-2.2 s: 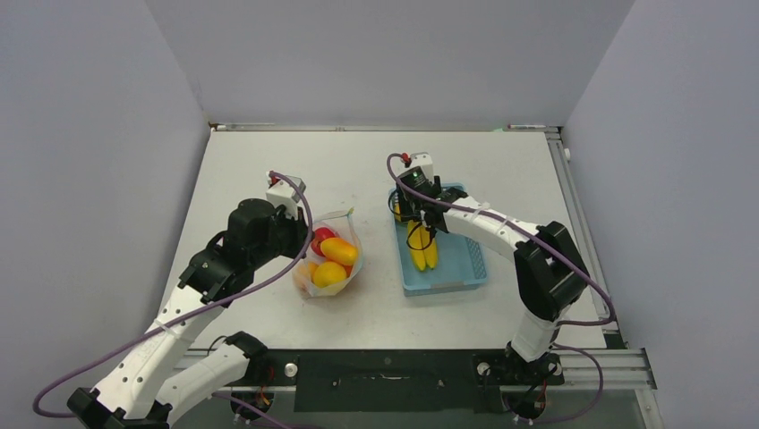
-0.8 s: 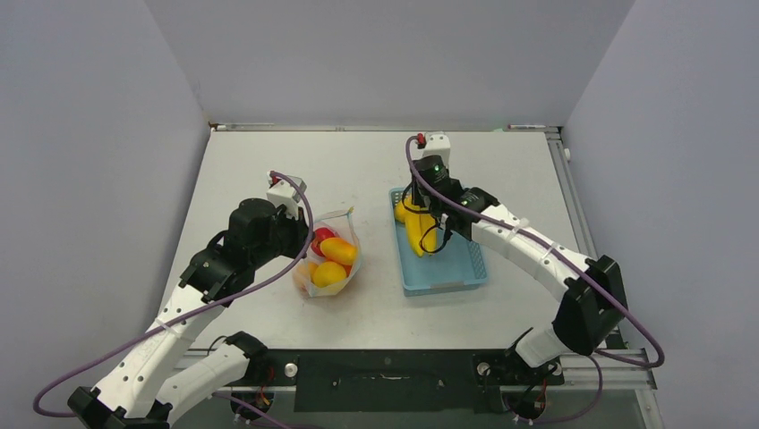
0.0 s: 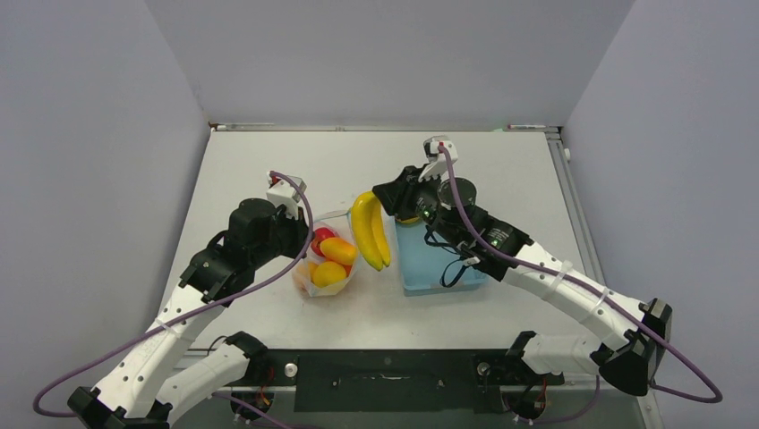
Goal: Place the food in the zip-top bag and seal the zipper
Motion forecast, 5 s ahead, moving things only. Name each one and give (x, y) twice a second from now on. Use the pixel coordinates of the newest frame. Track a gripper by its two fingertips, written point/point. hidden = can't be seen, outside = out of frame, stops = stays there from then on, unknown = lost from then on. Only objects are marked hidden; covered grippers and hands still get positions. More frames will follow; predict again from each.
yellow banana bunch: (370, 231) (331, 244) (329, 249) (328, 258) (327, 267) (324, 261) stops
robot's right gripper: (376, 187)/(381, 186) (337, 201)/(342, 199) (340, 210)/(345, 209) (340, 224)/(344, 223) (335, 231)/(340, 230) (331, 221)/(336, 222) (334, 224)/(338, 226) (327, 225)/(346, 228) (319, 231)/(335, 229) (324, 241)/(329, 239) (310, 262)/(311, 261)

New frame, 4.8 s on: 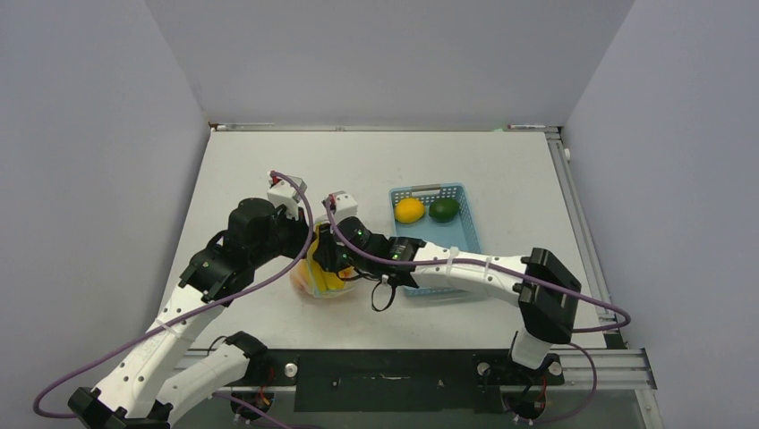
clear zip-top bag: (325, 257) (324, 258) (326, 259) (343, 257) (350, 256) (346, 260) (343, 261) (336, 260) (310, 258) stops
yellow banana bunch: (325, 260) (324, 261) (326, 261) (342, 258) (349, 256) (341, 256) (337, 255) (330, 252) (306, 250) (306, 255) (306, 258)
red apple: hidden hidden hidden hidden hidden hidden hidden (339, 239) (310, 235) stops
orange mango: hidden hidden hidden hidden hidden hidden hidden (348, 256) (322, 248) stops
round yellow-orange fruit: (333, 277) (330, 279) (331, 281) (349, 279) (358, 279) (354, 282) (351, 283) (340, 283) (311, 280) stops
peach: (302, 276) (301, 275) (304, 274) (325, 272) (334, 270) hidden hidden hidden (279, 267) stops
robot's left gripper: (316, 234)/(316, 234) (310, 232)/(310, 232) (314, 233)/(314, 233) (325, 233)/(325, 233) (329, 236)/(329, 236) (322, 233)/(322, 233) (318, 233)/(318, 233) (312, 230)/(312, 230) (296, 225)/(296, 225) (304, 227)/(304, 227) (308, 229)/(308, 229)
robot's right gripper: (312, 257)/(315, 256) (306, 257)/(306, 257) (311, 253)/(316, 252) (326, 251)/(336, 247) (330, 252)/(346, 245) (336, 256)/(337, 256) (333, 256)/(333, 256) (347, 237)/(354, 233) (383, 212)/(406, 206) (405, 217)/(435, 216) (418, 212)/(450, 217)

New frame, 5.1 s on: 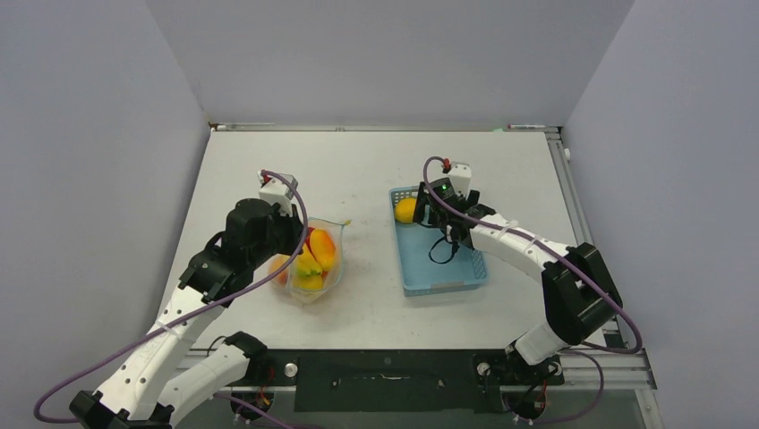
green avocado: hidden hidden hidden hidden hidden hidden hidden (410, 198) (371, 229) (340, 250) (328, 246)
robot's right gripper: (421, 211)/(453, 217) (429, 210)/(460, 220) (429, 203)/(458, 215) (430, 202)/(458, 214) (435, 202)/(456, 211) (436, 202)/(456, 210) (422, 192)/(445, 199) (398, 200)/(421, 200) (360, 241)/(381, 229) (330, 266)/(349, 248) (315, 261)/(334, 243)

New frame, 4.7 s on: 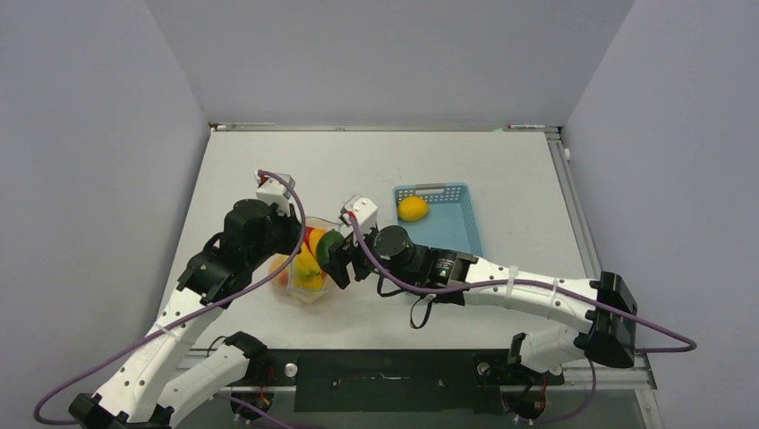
robot's right gripper: (322, 263)/(341, 245) (312, 260)/(332, 243) (306, 252)/(334, 232) (305, 249)/(335, 230) (333, 227)/(365, 213) (385, 209)/(418, 204) (413, 206)/(444, 206) (409, 212)/(438, 212) (402, 208)/(431, 209) stops

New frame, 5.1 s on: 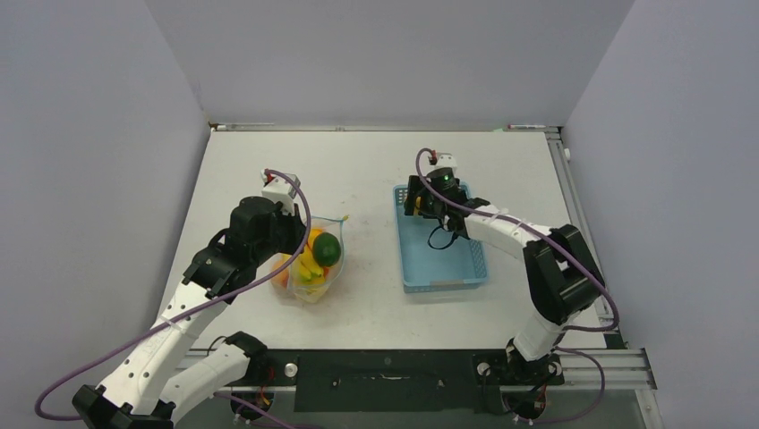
green avocado: (326, 249) (326, 249) (327, 249) hidden hidden hidden hidden (330, 241) (330, 242) (330, 242) (335, 236)
yellow lemon: (419, 205) (405, 198) (369, 224) (340, 240) (321, 248) (316, 251) (314, 252) (314, 252) (315, 252) (315, 252) (316, 245)
round yellow-orange fruit: (312, 279) (312, 279) (312, 279) (312, 279) (312, 279) (313, 280) (313, 281) (313, 281) (313, 281) (313, 281) (329, 278)
peach: (283, 275) (283, 275) (283, 275) (283, 275) (284, 275) (284, 276) (285, 276) (285, 276) (285, 276) (285, 276) (305, 278)
robot's right gripper: (407, 204)/(431, 205) (396, 203)/(421, 200) (362, 233)/(385, 220) (329, 262)/(349, 242) (312, 269)/(331, 248) (304, 272)/(327, 249) (302, 273)/(327, 247) (308, 260)/(336, 236) (339, 255)/(362, 246) (340, 263)/(351, 260) (346, 261)/(347, 261)

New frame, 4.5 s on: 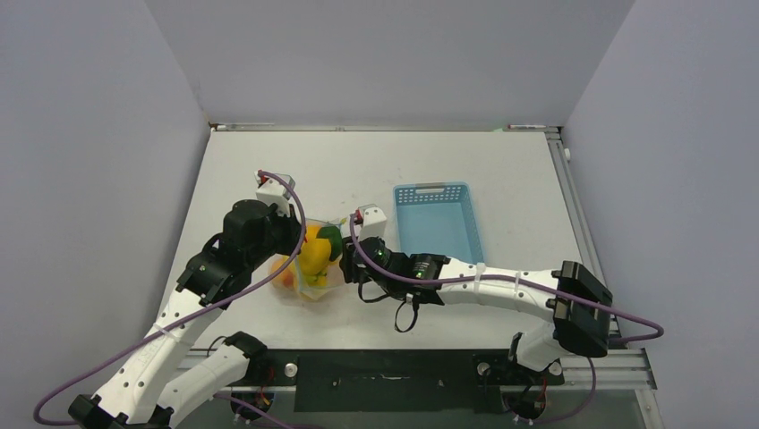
clear zip-top bag: (310, 260) (321, 255) (333, 250) (344, 260) (340, 247) (338, 250) (334, 255) (339, 261) (339, 262) (340, 263) (345, 266)
yellow banana bunch: (312, 268) (322, 261) (332, 255) (331, 261) (329, 252) (327, 253) (325, 257) (333, 263) (333, 263) (333, 263) (338, 266)
green avocado: (330, 242) (336, 236) (341, 230) (355, 245) (352, 238) (350, 246) (345, 258) (350, 259) (350, 260) (351, 260) (356, 264)
yellow lemon: (315, 252) (316, 245) (317, 237) (326, 247) (324, 238) (325, 240) (328, 239) (336, 245) (337, 245) stops
orange mango: (318, 243) (334, 243) (350, 243) (364, 250) (350, 231) (349, 234) (346, 241) (351, 246) (352, 247) (355, 247) (360, 249)
round yellow-orange fruit: (313, 281) (330, 278) (347, 275) (360, 278) (356, 272) (351, 276) (337, 283) (342, 289) stops
peach: (285, 276) (306, 278) (328, 280) (338, 287) (335, 280) (330, 283) (321, 279) (322, 281) stops
robot's left gripper: (305, 228)/(305, 228) (305, 228)/(305, 228) (294, 231)/(294, 231) (303, 240)/(303, 240) (310, 228)/(310, 228) (311, 227)/(311, 227) (322, 224)/(322, 224) (336, 240)/(336, 240) (336, 242)/(336, 242) stops
robot's right gripper: (340, 263)/(351, 260) (346, 260)/(347, 260) (359, 234)/(359, 234) (380, 236)/(380, 236) (370, 227)/(370, 226) (362, 234)/(363, 234) (348, 253)/(348, 253) (349, 253)/(351, 253) (344, 251)/(359, 251) (358, 248)/(384, 241) (377, 237)/(403, 213)

